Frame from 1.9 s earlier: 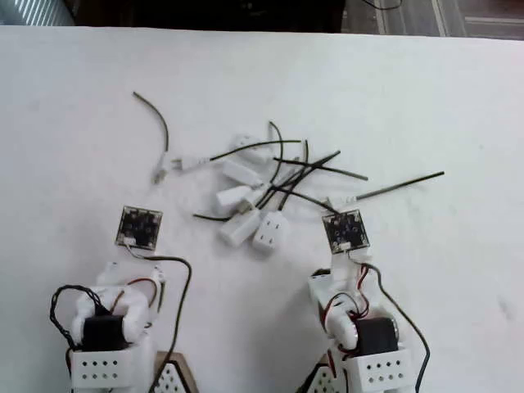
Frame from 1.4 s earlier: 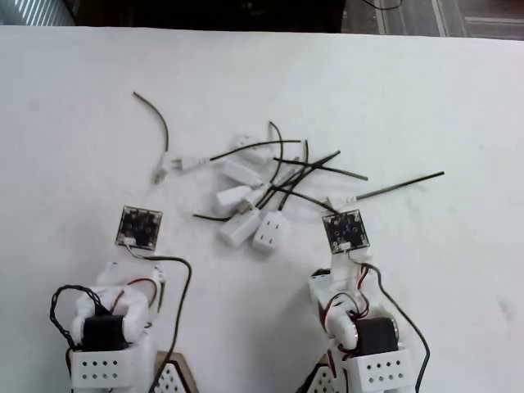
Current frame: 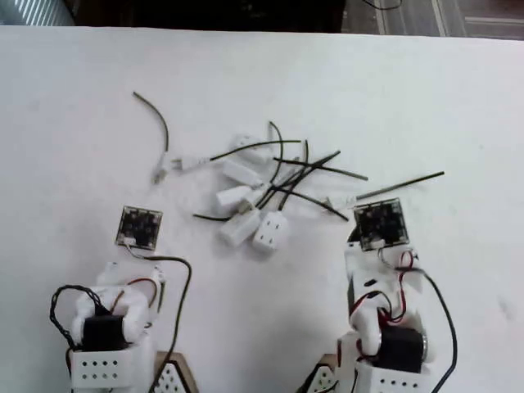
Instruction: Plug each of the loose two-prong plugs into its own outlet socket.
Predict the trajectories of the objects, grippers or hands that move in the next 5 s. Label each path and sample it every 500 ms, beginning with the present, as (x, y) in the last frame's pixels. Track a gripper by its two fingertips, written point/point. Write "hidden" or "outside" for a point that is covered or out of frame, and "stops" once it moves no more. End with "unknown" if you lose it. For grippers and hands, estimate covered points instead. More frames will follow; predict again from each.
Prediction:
white two-prong plug with black cord: (370, 192) (370, 192) (370, 192) (370, 192) (371, 192) hidden hidden hidden (385, 196) (385, 196) (397, 185)
right gripper: (370, 231)/(378, 230) (365, 185)/(388, 183) (350, 185)/(377, 193) (338, 187)/(367, 204) (340, 192)/(362, 210) (348, 196)/(364, 209) (360, 205)/(374, 215) (373, 216)/(386, 222) (385, 227)/(398, 229) (388, 231)/(400, 232) (402, 219)/(415, 221)

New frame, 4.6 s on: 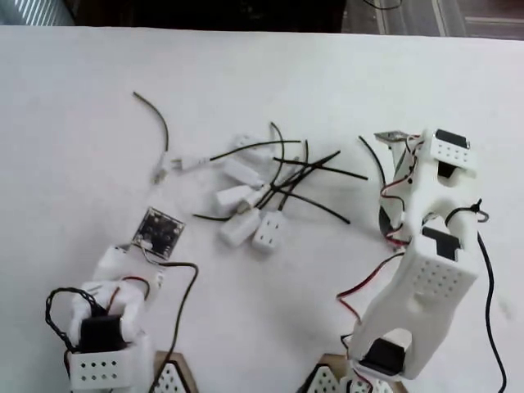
white two-prong plug with black cord: (385, 196) (400, 182) (357, 168) (263, 169) (209, 199) (231, 238) (285, 205) (352, 186) (393, 174) stops
left gripper: (135, 266)/(142, 269) (135, 266)/(142, 269) (121, 210)/(131, 212) (145, 192)/(170, 195) (176, 188)/(204, 196) (203, 209)/(230, 227) (165, 198)/(202, 216) (214, 196)/(249, 220) (252, 206)/(281, 233) (253, 216)/(279, 239) (246, 217)/(274, 238)
right gripper: (388, 231)/(400, 233) (406, 216)/(418, 219) (365, 206)/(377, 202) (269, 219)/(285, 212) (221, 246)/(236, 239) (219, 254)/(232, 244) (262, 214)/(278, 210) (323, 182)/(337, 187) (359, 163)/(373, 174) stops

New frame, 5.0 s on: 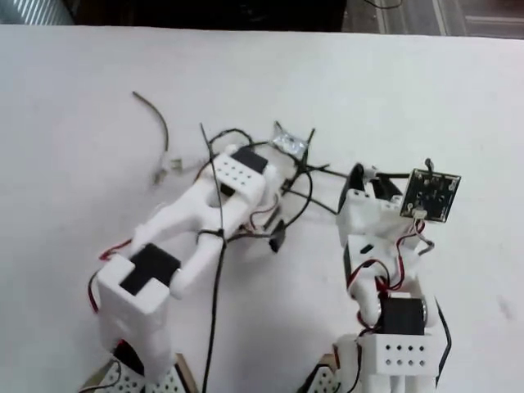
white two-prong plug with black cord: (393, 174) (393, 174) (395, 174) (395, 174) (395, 174) (395, 174) (395, 174) (402, 175) (412, 177) stops
white outlet socket with black cord: (278, 211) (278, 211) (278, 211) (278, 211) (278, 211) (279, 212) (293, 218) (301, 219) (303, 217) stops
left gripper: (246, 217)/(273, 237) (256, 219)/(280, 240) (262, 214)/(285, 236) (264, 213)/(288, 235) (266, 211)/(290, 234) (244, 197)/(273, 216) (256, 208)/(282, 225) (271, 219)/(298, 234) (277, 223)/(307, 235) (283, 229)/(312, 243) (283, 224)/(301, 244)
right gripper: (359, 163)/(373, 174) (360, 163)/(374, 174) (361, 163)/(375, 174) (361, 163)/(375, 174) (362, 163)/(376, 174) (361, 163)/(375, 174) (361, 163)/(375, 174) (369, 164)/(382, 175) (381, 165)/(393, 177) stops

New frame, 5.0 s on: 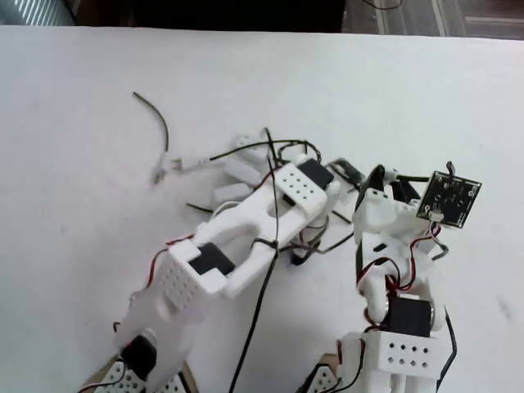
white two-prong plug with black cord: (413, 177) (413, 177) (413, 177) (413, 177) (413, 177) (411, 178) (360, 196) (296, 219) (277, 239) (277, 239) (324, 210)
white outlet socket with black cord: (308, 216) (296, 207) (298, 206) (311, 219) stops
left gripper: (283, 225)/(303, 245) (270, 208)/(285, 226) (266, 203)/(285, 221) (280, 215)/(302, 235) (255, 193)/(282, 210) (262, 204)/(283, 219) (208, 207)/(227, 216) (136, 205)/(156, 207) (141, 219)/(159, 222) (142, 223)/(160, 226) (177, 219)/(195, 226)
right gripper: (382, 165)/(394, 177) (382, 165)/(394, 177) (382, 165)/(394, 177) (382, 165)/(395, 177) (382, 165)/(394, 177) (381, 166)/(393, 178) (341, 199)/(353, 202) (291, 240)/(304, 233) (274, 258)/(287, 251) (273, 258)/(286, 251) (308, 222)/(322, 220)

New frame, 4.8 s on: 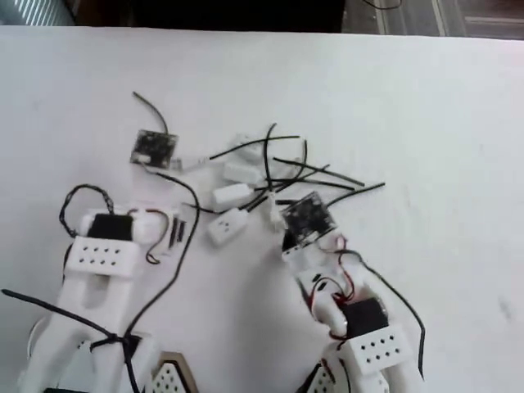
white two-prong plug with black cord: (300, 218) (360, 198) (361, 198) (361, 198) (361, 198) (385, 196) (409, 195) stops
left gripper: (151, 223)/(169, 227) (218, 213)/(233, 226) (244, 196)/(260, 209) (248, 190)/(265, 200) (228, 187)/(246, 195) (255, 206)/(273, 217) (283, 226)/(299, 239) (279, 224)/(293, 239) (276, 222)/(288, 238) (276, 213)/(287, 229) (269, 209)/(283, 224)
right gripper: (287, 233)/(301, 228) (338, 205)/(353, 206) (339, 205)/(354, 206) (339, 205)/(354, 206) (339, 205)/(354, 206) (361, 201)/(375, 205) (382, 197)/(397, 203) stops

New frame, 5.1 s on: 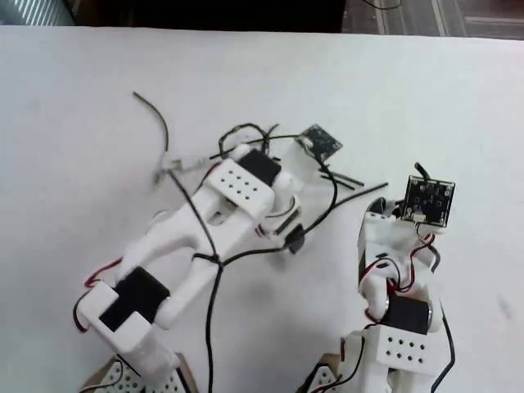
white two-prong plug with black cord: (409, 195) (409, 195) (409, 195) (409, 195) (407, 195) (384, 193) (342, 196) (298, 213) (286, 211) (291, 216) (286, 224)
white outlet socket with black cord: (317, 223) (317, 223) (320, 225) (322, 231) stops
left gripper: (267, 208)/(282, 223) (276, 221)/(289, 237) (282, 229)/(292, 245) (278, 216)/(289, 232) (247, 164)/(262, 180) (175, 159)/(198, 169) (111, 185)/(138, 189) (115, 226)/(134, 228) (120, 234)/(138, 237) stops
right gripper: (382, 197)/(397, 203) (382, 197)/(397, 203) (382, 197)/(397, 203) (382, 197)/(396, 203) (381, 197)/(396, 203) (356, 199)/(372, 202) (319, 208)/(335, 207) (281, 230)/(296, 225) (273, 234)/(286, 228) (278, 237)/(291, 231) (279, 243)/(292, 237)

